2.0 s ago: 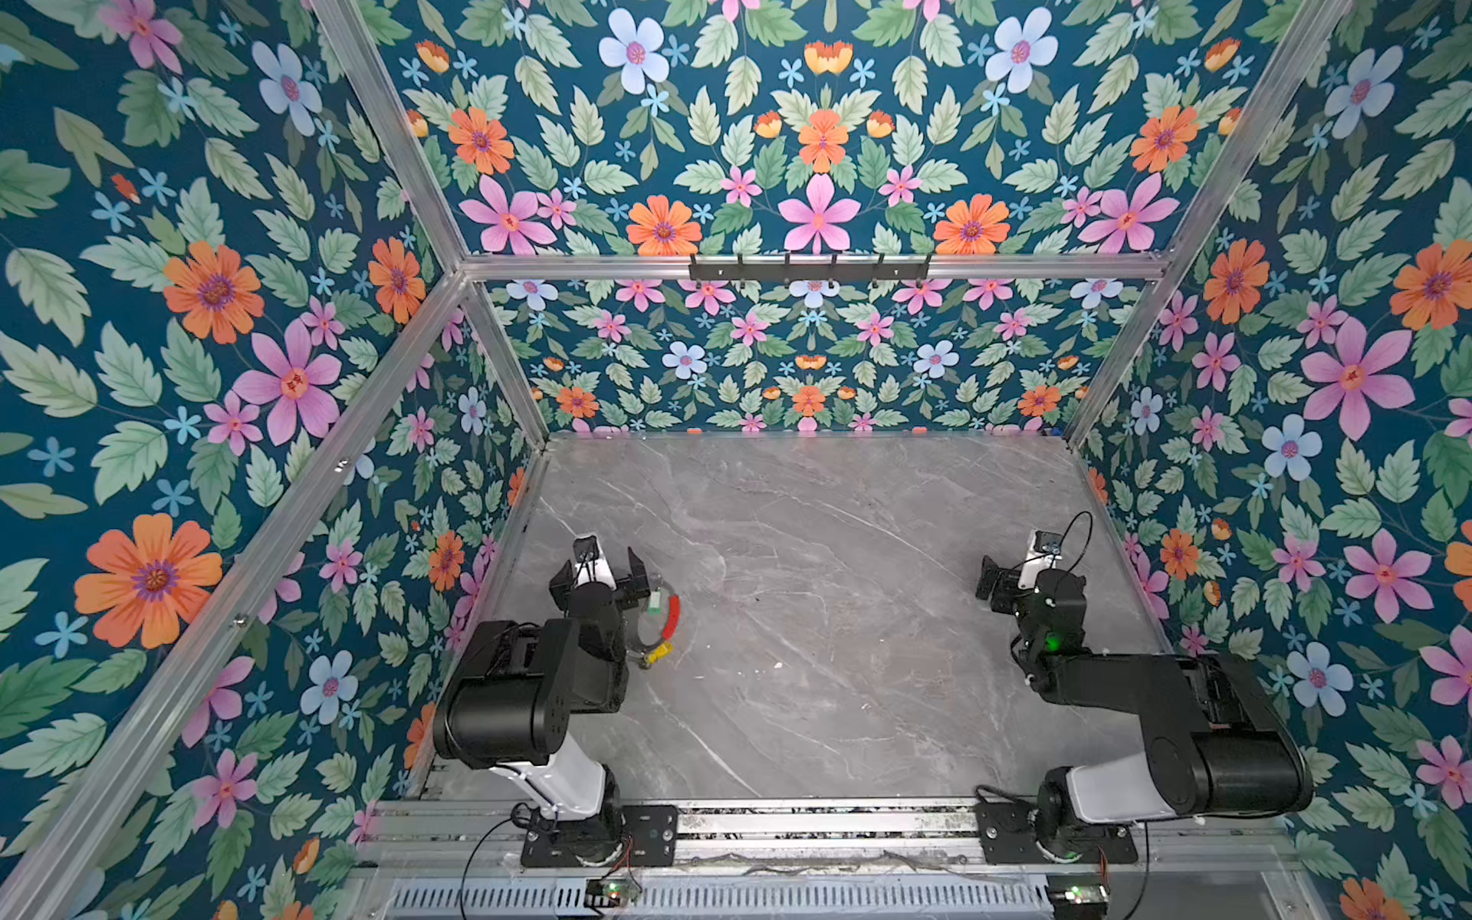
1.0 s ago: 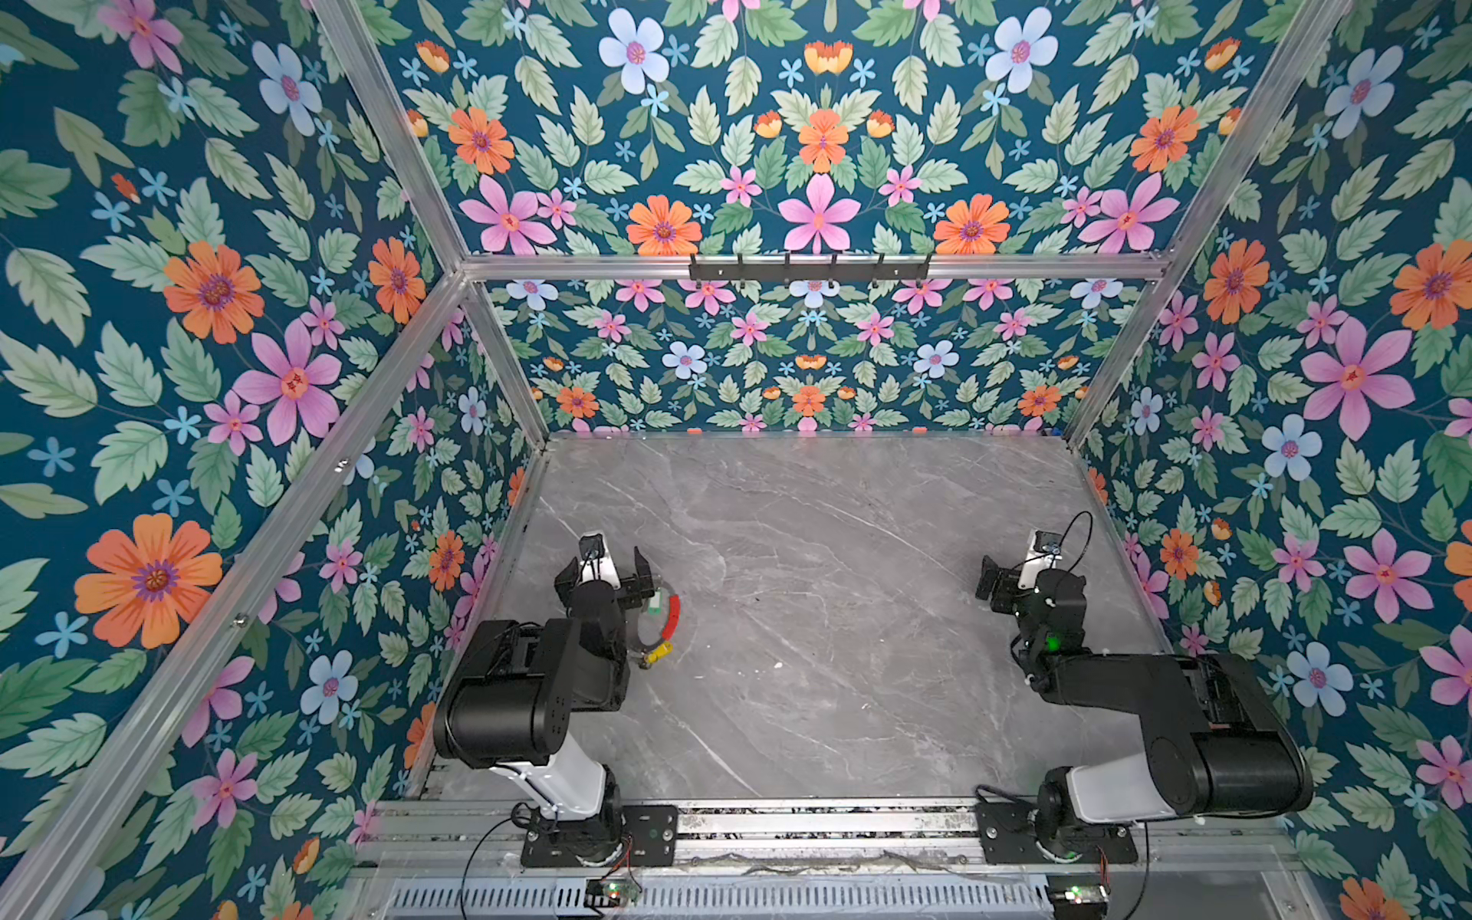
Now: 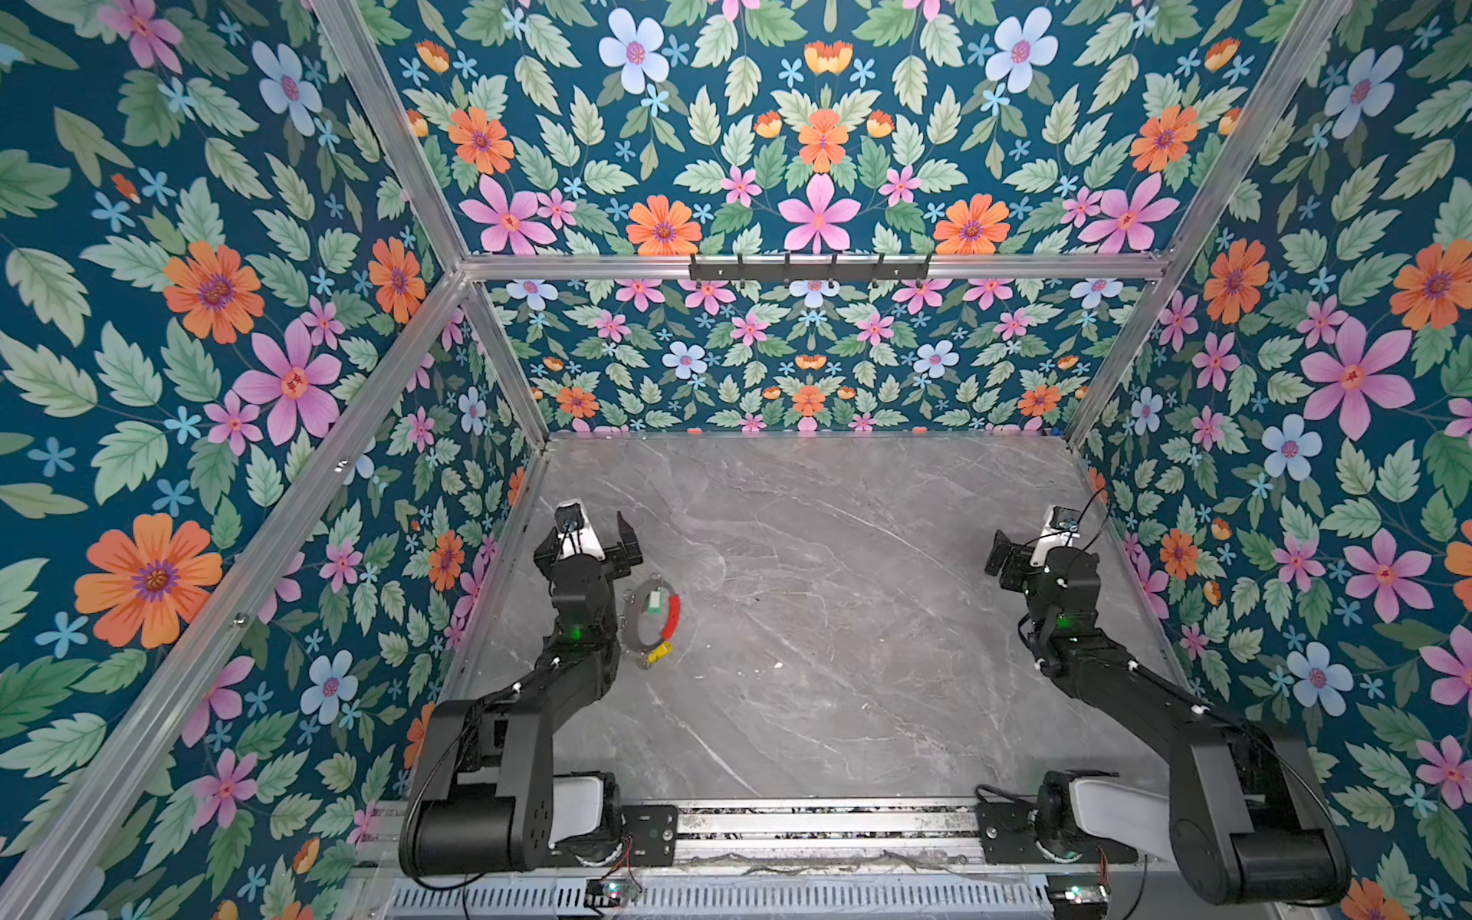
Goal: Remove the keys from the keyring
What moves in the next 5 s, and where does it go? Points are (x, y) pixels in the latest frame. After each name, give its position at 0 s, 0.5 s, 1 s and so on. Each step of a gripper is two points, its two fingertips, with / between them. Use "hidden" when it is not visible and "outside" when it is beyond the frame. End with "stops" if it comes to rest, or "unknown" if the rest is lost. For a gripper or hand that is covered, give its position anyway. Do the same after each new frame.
metal keyring with red handle and keys: (651, 621) (651, 621) (651, 621) (651, 621) (651, 621) (670, 610) (726, 615) (770, 619) stops
robot's left gripper: (553, 529)/(613, 515) (541, 538)/(585, 497) (595, 568)/(624, 540) (607, 636)/(632, 612) (616, 630)/(645, 610) (646, 618)/(659, 611) (707, 628)/(718, 624) (742, 653)/(755, 647) (682, 628)/(722, 610) (661, 633)/(710, 613) (661, 636)/(710, 617)
robot's right gripper: (1000, 535)/(1059, 547) (989, 545)/(1032, 579) (893, 572)/(936, 590) (856, 597)/(900, 602) (853, 602)/(896, 607) (853, 597)/(896, 602) (838, 612)/(878, 614) (827, 617)/(861, 624) (769, 631)/(788, 634) (765, 641)/(781, 643) (774, 643)/(777, 643)

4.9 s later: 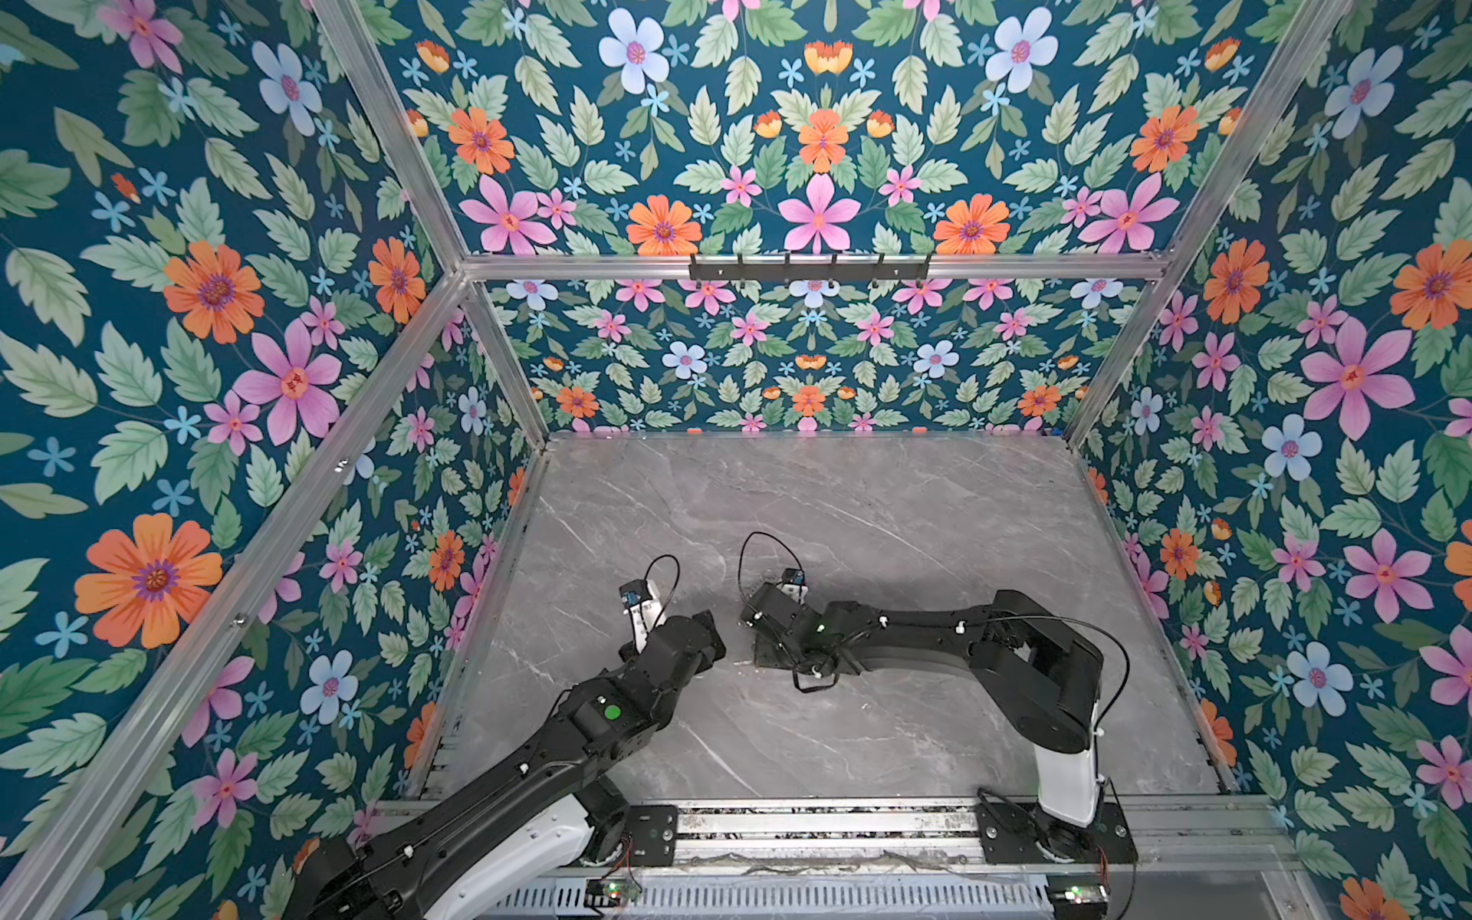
metal keyring with red handle and keys: (770, 619) (777, 619) (802, 646) (817, 653) (837, 659) (835, 660) stops
robot's left gripper: (661, 636)/(709, 616) (668, 633)/(718, 616) (690, 612)/(738, 600) (757, 587)/(782, 596) (809, 612)/(813, 623) (822, 629)/(823, 639) (826, 630)/(826, 640) (827, 625)/(826, 643) (816, 613)/(818, 633) (822, 619)/(823, 633) (823, 625)/(824, 635)
robot's right gripper: (771, 644)/(778, 644) (784, 634)/(785, 634) (795, 621)/(796, 620) (819, 629)/(819, 629) (838, 638)/(838, 637) (842, 629)/(842, 628) (837, 629)/(837, 628) stops

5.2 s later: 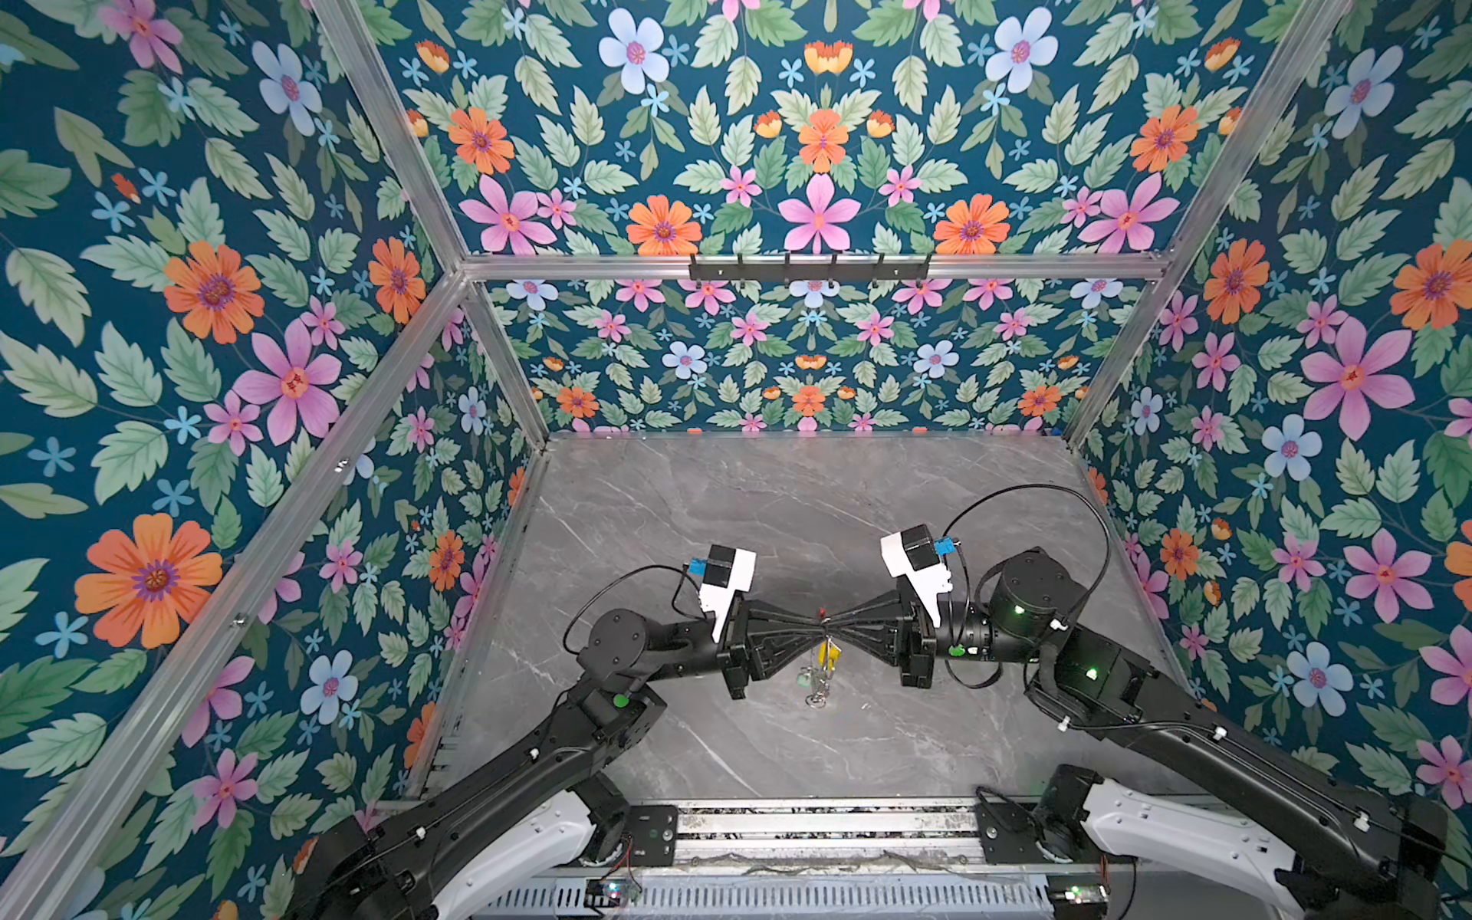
metal keyring with red handle and keys: (823, 653) (819, 649) (808, 635) (801, 627) (804, 632) (811, 638) (825, 652) (829, 662) (830, 671) (828, 670) (823, 653)
robot's left gripper: (824, 626)/(824, 632) (820, 620)/(820, 621) (801, 602)/(801, 603) (795, 597)/(795, 598) (792, 599)/(792, 599) (788, 591)/(789, 617) (807, 598)/(812, 618) (823, 624)/(825, 638) (828, 636)/(829, 642) (829, 640)/(829, 641) (817, 621)/(817, 621)
robot's right gripper: (827, 625)/(827, 624) (833, 632)/(834, 610) (836, 607)/(842, 580) (806, 603)/(807, 593) (807, 598)/(807, 594) (818, 602)/(819, 601) (841, 620)/(841, 619) (841, 641)/(841, 639) (839, 641)/(840, 639) (839, 641)/(840, 638) (835, 617)/(842, 592)

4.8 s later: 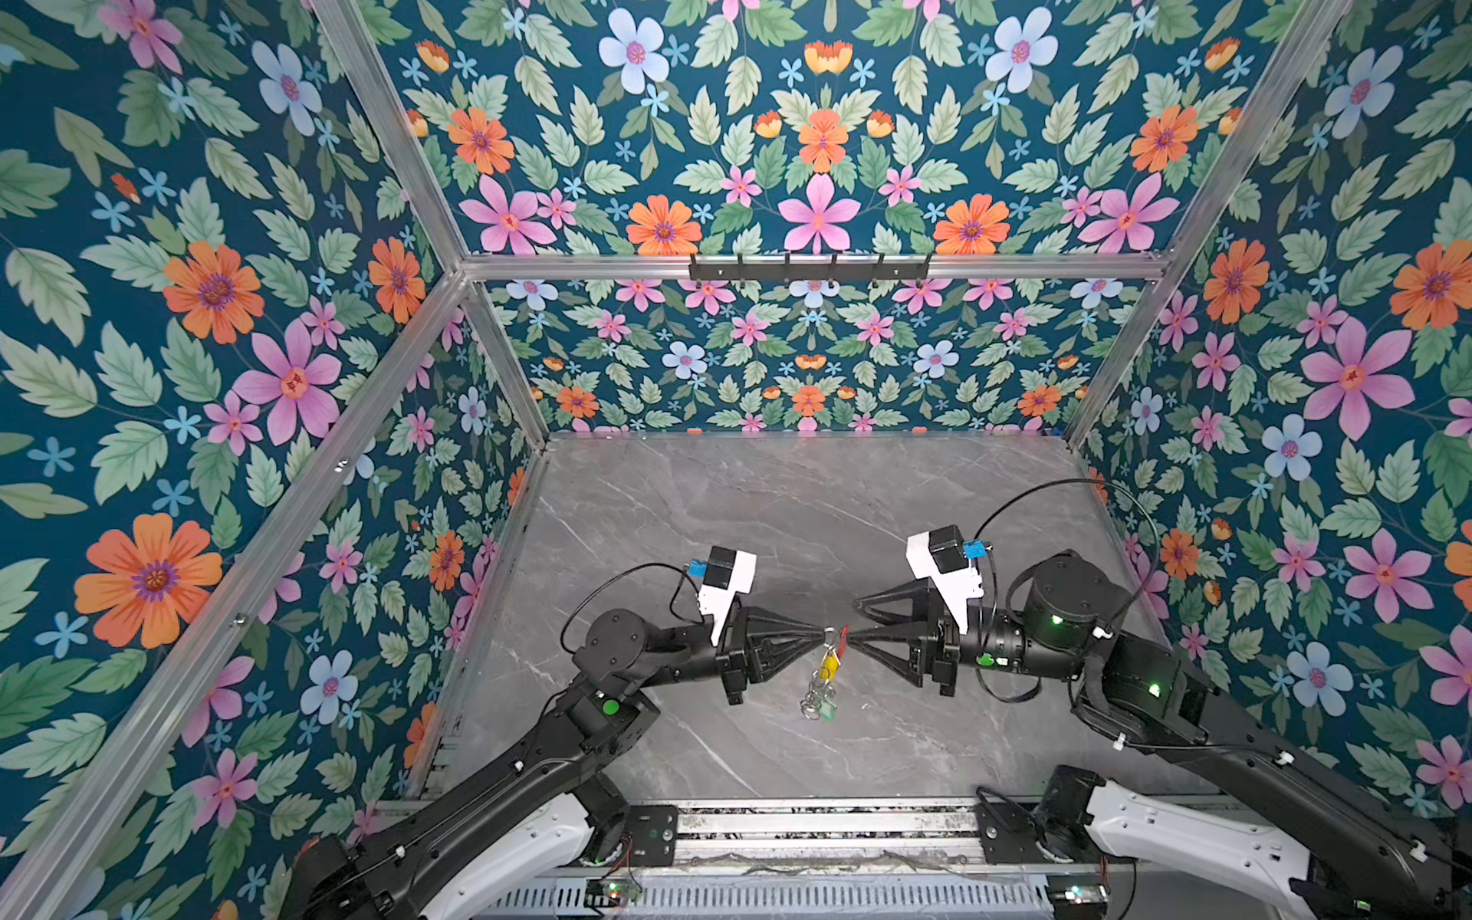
metal keyring with red handle and keys: (826, 665) (819, 635) (815, 631) (810, 632) (819, 646) (833, 667) (835, 678) (840, 682) (838, 676) (831, 663) (824, 651)
robot's left gripper: (822, 633)/(822, 633) (809, 605)/(809, 606) (803, 599)/(803, 599) (801, 595)/(801, 596) (805, 604)/(808, 620) (825, 627)/(827, 642) (832, 636)/(833, 646) (835, 647)/(835, 649) (833, 643)/(833, 644) (808, 604)/(808, 605) (808, 604)/(808, 605)
robot's right gripper: (848, 635)/(854, 607) (822, 606)/(826, 588) (818, 600)/(819, 592) (817, 597)/(817, 597) (830, 617)/(831, 616) (840, 643)/(840, 642) (846, 649)/(846, 647) (844, 648)/(844, 646) (840, 644)/(842, 625) (838, 628)/(849, 599) (828, 625)/(836, 603)

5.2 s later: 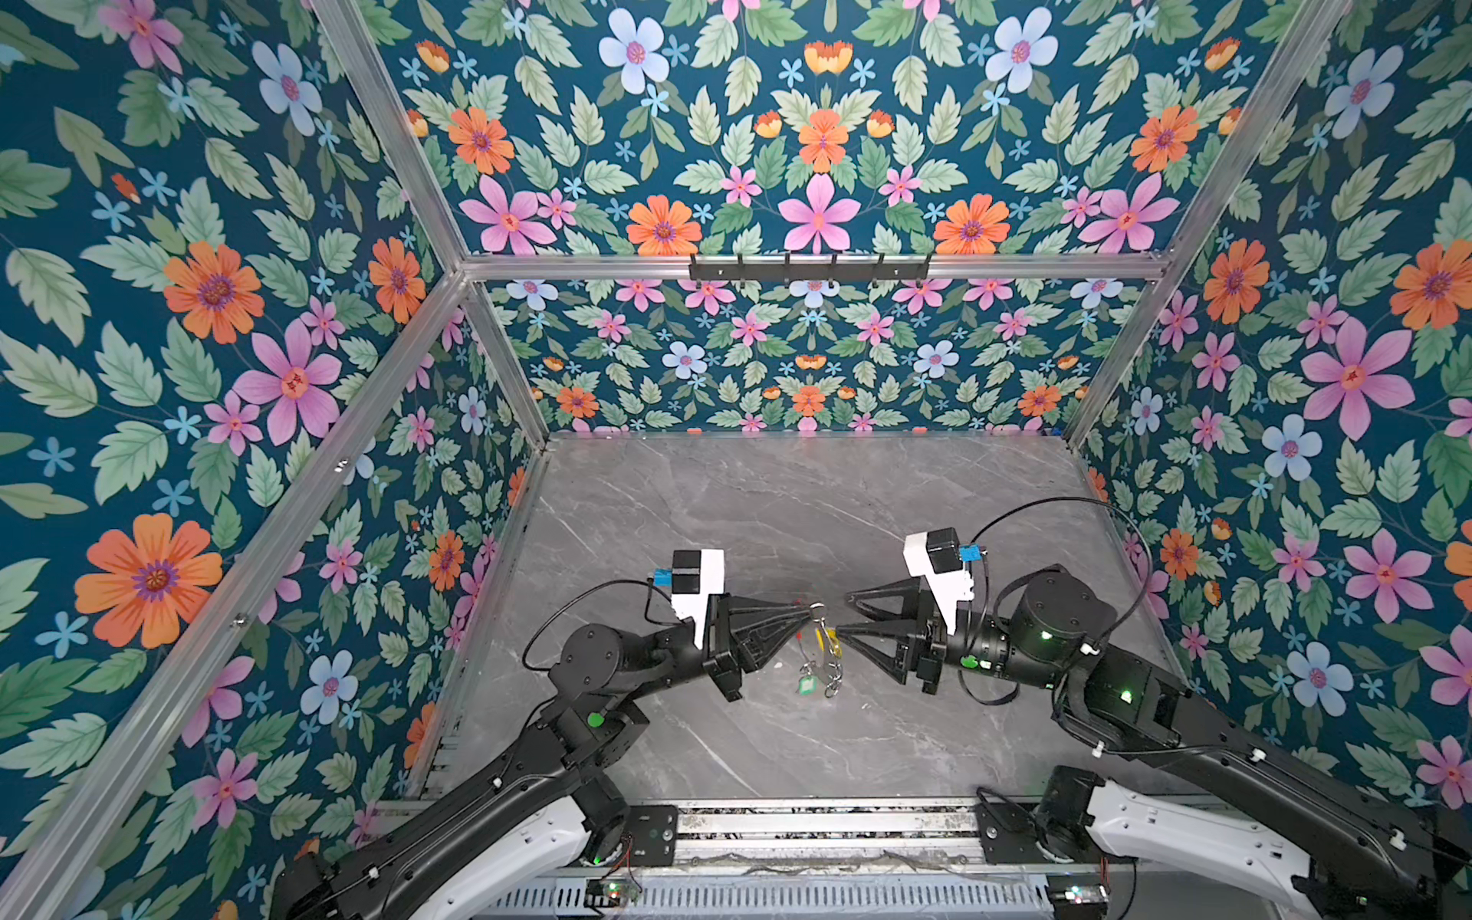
metal keyring with red handle and keys: (821, 646) (821, 652) (819, 655) (817, 660) (821, 655) (817, 649) (801, 628) stops
robot's right gripper: (837, 629)/(845, 601) (825, 628)/(826, 608) (823, 627)/(823, 626) (824, 629)/(824, 628) (823, 623)/(823, 622) (837, 633)/(839, 601) (834, 617)/(848, 586) (807, 644)/(815, 611) (794, 638)/(799, 615) (791, 628)/(798, 607) (799, 626)/(799, 624)

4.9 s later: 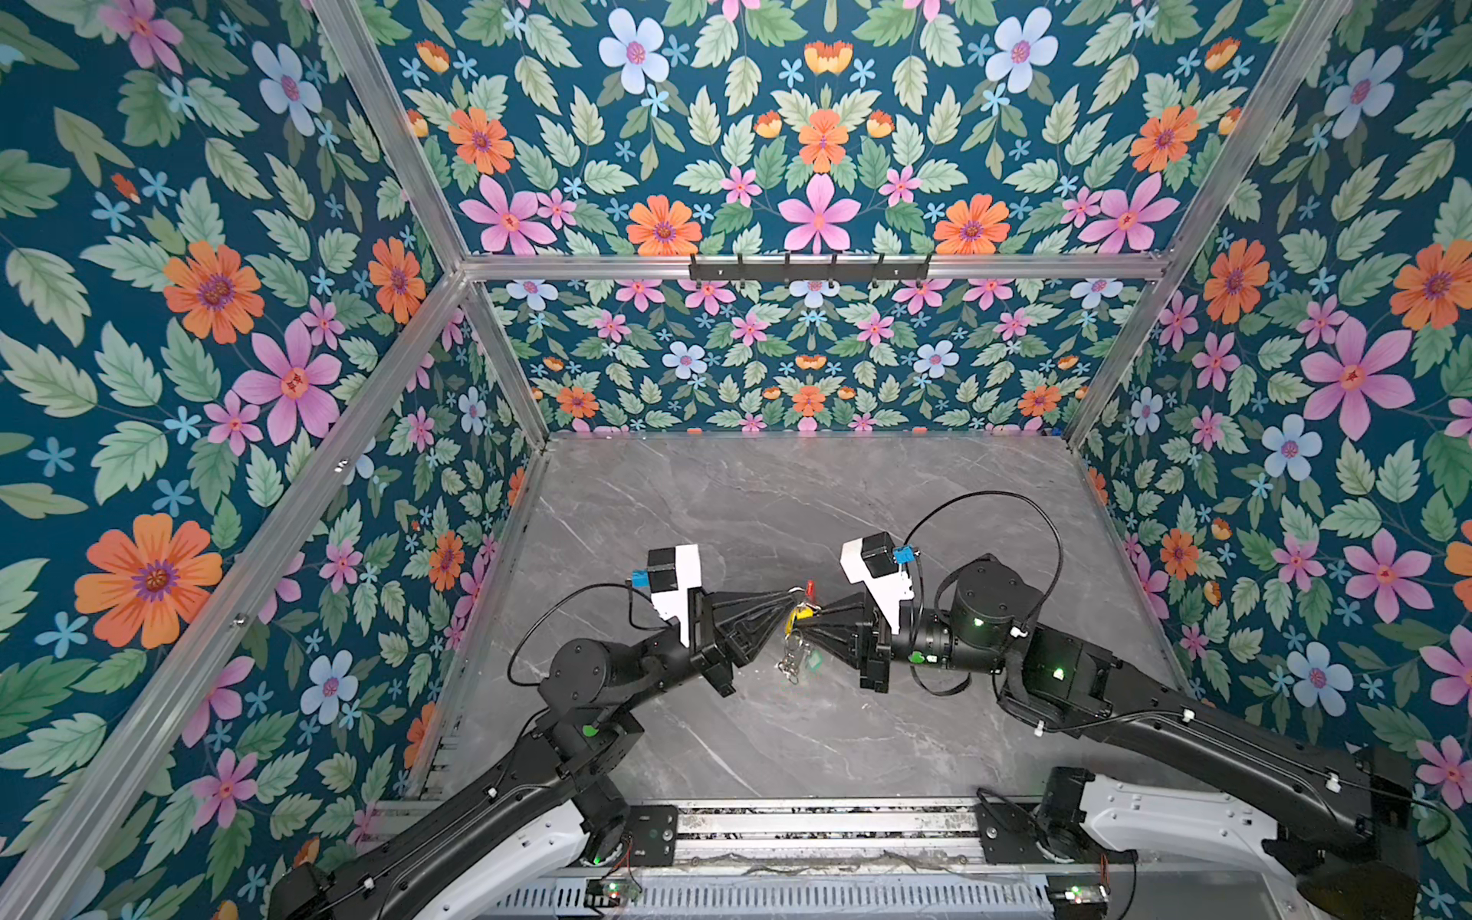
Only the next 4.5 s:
metal keyring with red handle and keys: (798, 628) (797, 648) (805, 648) (804, 655) (799, 655) (793, 661) (802, 672) (797, 671) stops
robot's left gripper: (792, 596)/(792, 596) (798, 611)/(798, 612) (801, 625)/(801, 626) (793, 626)/(793, 627) (789, 623)/(789, 623) (788, 629)/(788, 629) (795, 639)/(795, 640) (789, 640)/(789, 640) (783, 632)/(783, 633) (780, 629)/(780, 630)
robot's right gripper: (794, 624)/(794, 622) (815, 633)/(816, 631) (824, 633)/(825, 630) (811, 645)/(812, 643) (804, 646)/(804, 644) (819, 642)/(819, 640) (824, 641)/(824, 638) (818, 646)/(817, 644) stops

